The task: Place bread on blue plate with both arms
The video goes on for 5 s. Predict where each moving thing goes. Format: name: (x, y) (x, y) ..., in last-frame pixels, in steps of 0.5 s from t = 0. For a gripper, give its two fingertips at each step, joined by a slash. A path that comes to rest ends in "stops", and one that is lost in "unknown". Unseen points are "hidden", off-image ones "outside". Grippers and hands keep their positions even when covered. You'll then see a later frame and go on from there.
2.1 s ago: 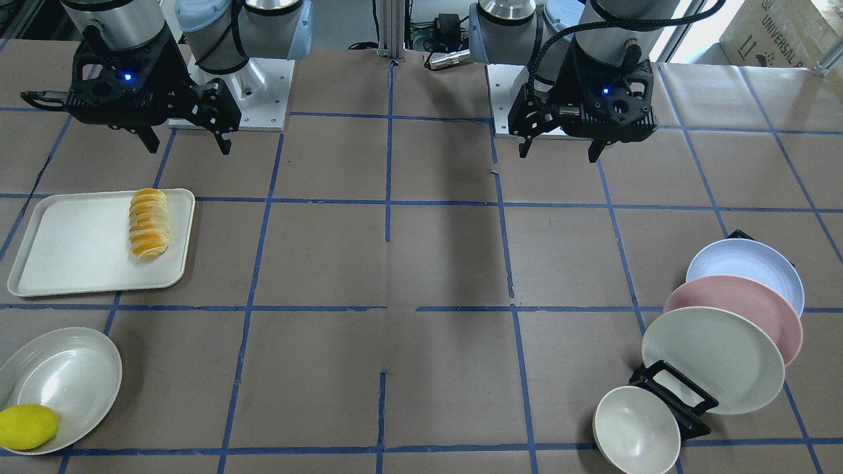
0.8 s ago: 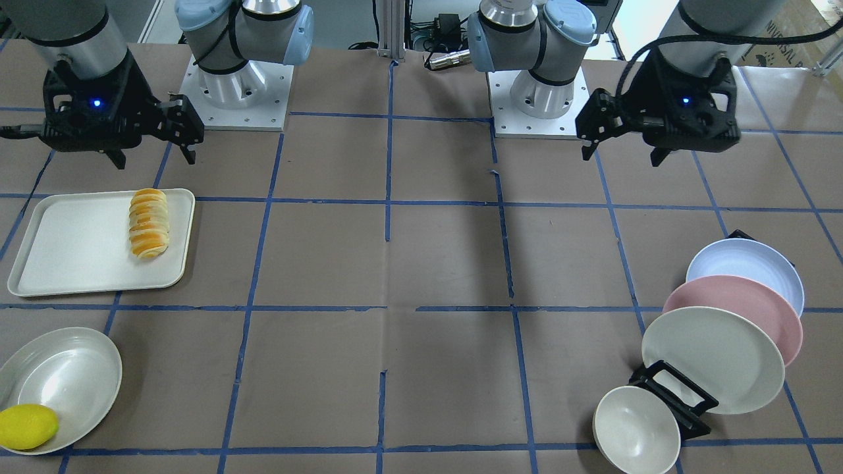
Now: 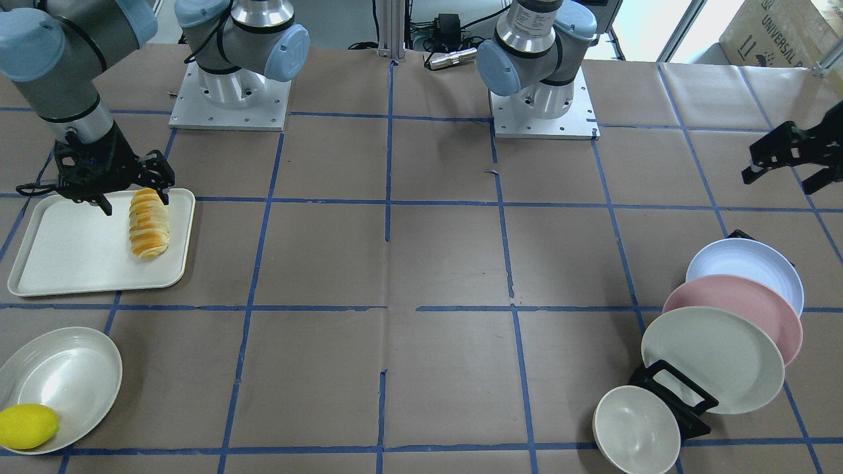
striped bread roll: (149, 222) (149, 222) (151, 222) (155, 222) (156, 221) (155, 220) (133, 207) (106, 189) (75, 166) (75, 153) (120, 153)
blue plate: (746, 279) (746, 279) (746, 279) (746, 279) (742, 276) (736, 271) (753, 261) (737, 239) (702, 211) (639, 206) (535, 234)
robot's left gripper: (801, 190)/(745, 180) (842, 244)/(798, 230) (827, 280)/(792, 265) (808, 298)/(776, 283) (794, 302)/(770, 291) (781, 297)/(779, 297) (799, 287)/(797, 286) (832, 241)/(829, 240) (811, 199)/(808, 198) (690, 222)/(686, 220) (540, 253)/(537, 252)
robot's right gripper: (164, 203)/(112, 213) (169, 222)/(121, 231) (164, 234)/(120, 244) (178, 234)/(138, 246) (183, 229)/(142, 242) (173, 231)/(147, 239) (148, 229)/(148, 229) (112, 214)/(112, 214) (66, 195)/(66, 195) (87, 175)/(87, 175) (137, 161)/(137, 161)

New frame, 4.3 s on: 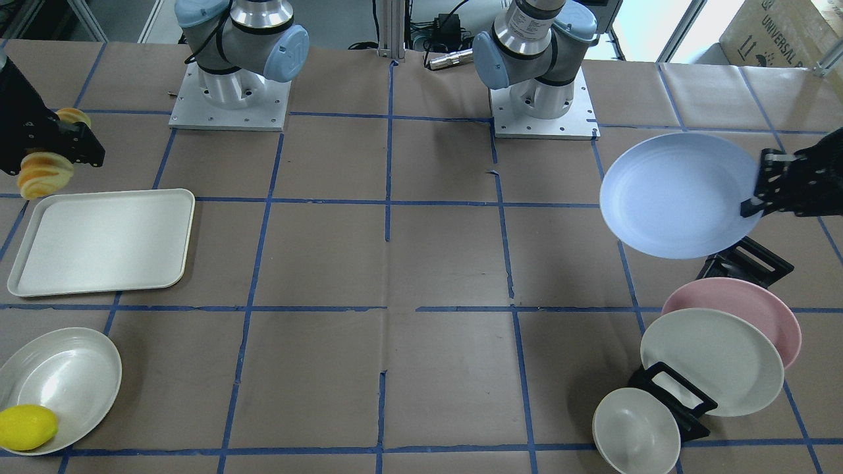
striped bread roll: (57, 153) (102, 153) (147, 154) (193, 154) (236, 187) (276, 216) (311, 241) (347, 265) (366, 276) (370, 282) (369, 286)
blue plate: (681, 195) (577, 223) (474, 251) (370, 279) (374, 288) stops
robot's left gripper: (749, 213)/(745, 211) (594, 236)/(591, 235) (474, 274)/(471, 272) (413, 297)/(410, 296) (432, 302)/(417, 295) (515, 266)/(463, 251) (573, 210)/(512, 199) (586, 198)/(525, 188) (598, 185)/(535, 178) stops
robot's right gripper: (71, 183)/(71, 183) (116, 163)/(116, 163) (167, 165)/(167, 165) (207, 179)/(207, 179) (253, 212)/(253, 212) (294, 242)/(294, 242) (346, 278)/(346, 278) (352, 284)/(352, 284) (368, 290)/(368, 290) (378, 292)/(362, 293) (393, 288)/(347, 291)

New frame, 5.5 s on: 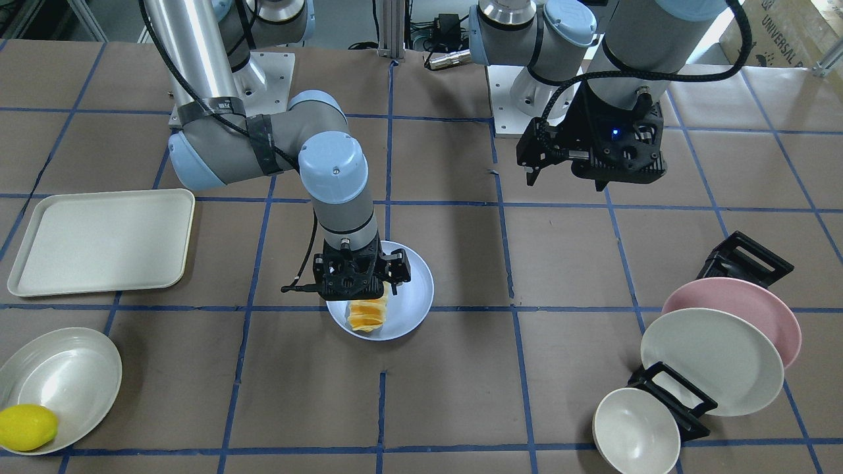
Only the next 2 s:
robot's right gripper: (393, 291)/(344, 293) (353, 291)/(294, 293) (235, 273)/(170, 268) (209, 191)/(143, 183) (225, 133)/(158, 127)

